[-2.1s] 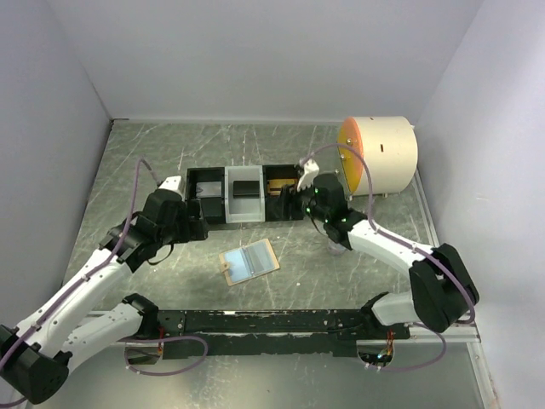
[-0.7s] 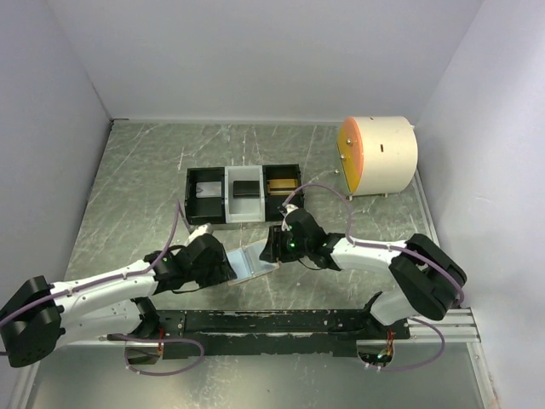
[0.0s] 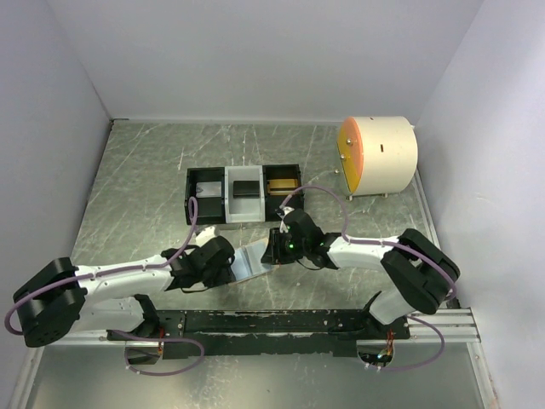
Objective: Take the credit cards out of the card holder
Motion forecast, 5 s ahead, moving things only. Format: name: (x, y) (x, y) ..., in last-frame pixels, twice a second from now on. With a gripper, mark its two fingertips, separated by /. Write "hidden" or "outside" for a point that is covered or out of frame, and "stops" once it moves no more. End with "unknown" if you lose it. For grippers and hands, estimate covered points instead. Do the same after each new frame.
robot's left gripper: (226, 280)/(235, 278) (226, 280)/(233, 279) (225, 281)/(231, 279) (224, 280)/(230, 279) (223, 281)/(230, 279) (224, 280)/(229, 279) (224, 280)/(230, 279) (225, 280)/(230, 279) (220, 278)/(226, 276) (220, 275)/(228, 272) (228, 271)/(241, 267)
robot's right gripper: (261, 261)/(267, 260) (257, 257)/(262, 257) (253, 255)/(259, 254) (242, 257)/(247, 256) (247, 253)/(257, 251) (256, 258)/(267, 256) (253, 260)/(261, 258) (238, 261)/(245, 259) (230, 263)/(239, 261) (240, 258)/(253, 255) (242, 257)/(254, 256)

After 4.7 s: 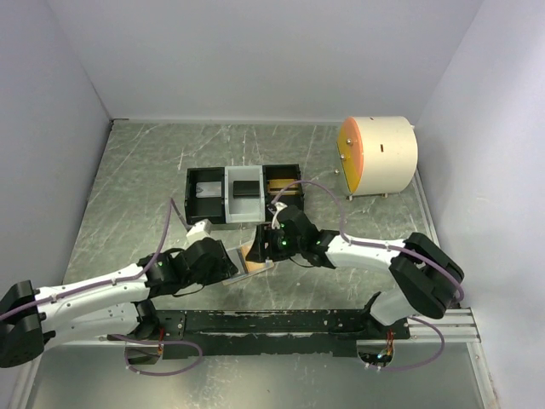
robot's right gripper: (247, 258)/(260, 256) (242, 263)/(252, 262) stops

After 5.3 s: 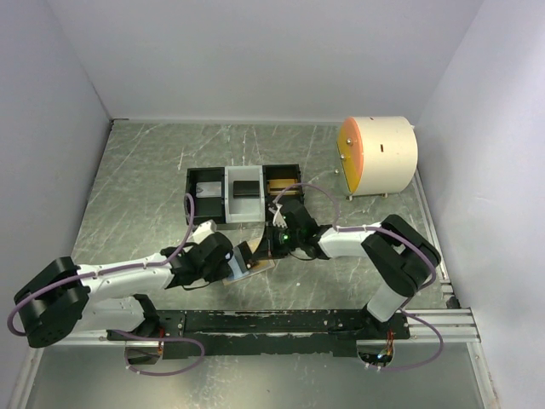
black credit card: (244, 256) (245, 257) (245, 257) (245, 257) (245, 257) (245, 257) (244, 255) (253, 246) (261, 232) hidden hidden
robot's left gripper: (229, 272)/(231, 272) (229, 268)/(236, 266) (235, 269)/(238, 268) (237, 269)/(238, 268) (235, 269)/(237, 269) (234, 270)/(236, 269) (234, 270)/(236, 270) (231, 267)/(234, 266) (219, 256)/(234, 253) (181, 215)/(209, 210) (140, 212)/(170, 204)
robot's right gripper: (252, 258)/(254, 258) (252, 260)/(254, 260) (252, 261)/(254, 261) (247, 260)/(251, 260) (243, 258)/(247, 259) (245, 261)/(247, 261) (245, 258)/(246, 258) (256, 254)/(257, 253) (267, 231)/(268, 230) (271, 221)/(272, 220) (254, 199)/(255, 198)

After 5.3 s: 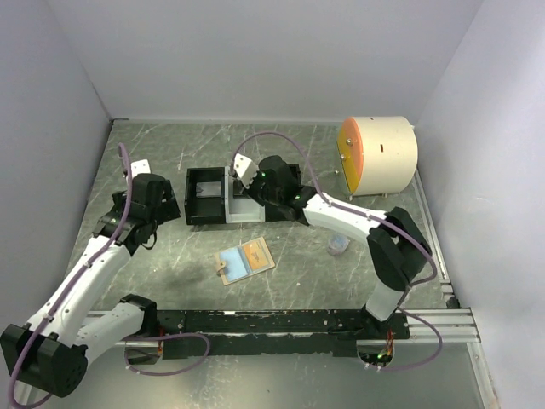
robot's left gripper: (139, 216)/(169, 207) (135, 213)/(166, 204) (134, 212)/(164, 203) (134, 212)/(164, 203) (134, 212)/(164, 203) (134, 212)/(164, 203) (134, 212)/(165, 204) (135, 213)/(165, 204) (147, 213)/(176, 205) (195, 231)/(215, 225) (227, 252)/(242, 248)
robot's right gripper: (248, 189)/(249, 187) (249, 184)/(250, 183) (249, 183)/(249, 182) (249, 182)/(249, 180) (247, 183)/(249, 176) (245, 190)/(247, 179) (242, 187)/(248, 175) (253, 192)/(272, 181) (265, 238)/(282, 231) (266, 243)/(282, 240) (259, 254)/(268, 253)

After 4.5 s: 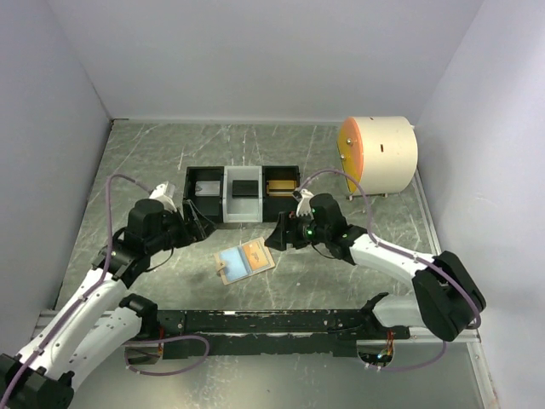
orange credit card: (255, 256) (255, 256) (255, 256) (254, 256) (251, 258) (249, 259) (247, 259) (246, 259) stops
robot's left gripper: (197, 232)/(216, 226) (228, 253)/(243, 248) (239, 261)/(250, 257) (241, 264)/(251, 260) (242, 266)/(248, 263) (241, 267)/(246, 264) (242, 266)/(244, 264) (243, 264)/(243, 264) (239, 265)/(239, 265) stops
robot's right gripper: (265, 243)/(281, 240) (259, 255)/(268, 253) (259, 253)/(265, 253) (261, 256)/(265, 256) (260, 258)/(262, 257) (256, 263)/(259, 263) stops

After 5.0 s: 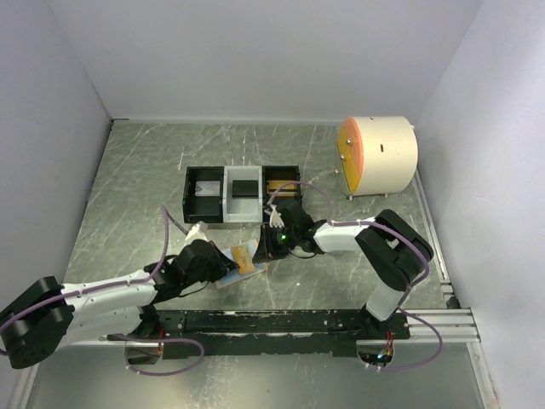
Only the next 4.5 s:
robot's right gripper: (253, 261)/(257, 261) (251, 256)/(255, 256) (244, 259)/(249, 258) (244, 259)/(249, 258) (244, 259)/(249, 258) (244, 259)/(249, 258) (245, 259)/(249, 258) (246, 254)/(254, 253) (254, 253)/(266, 252) (257, 244)/(266, 245)

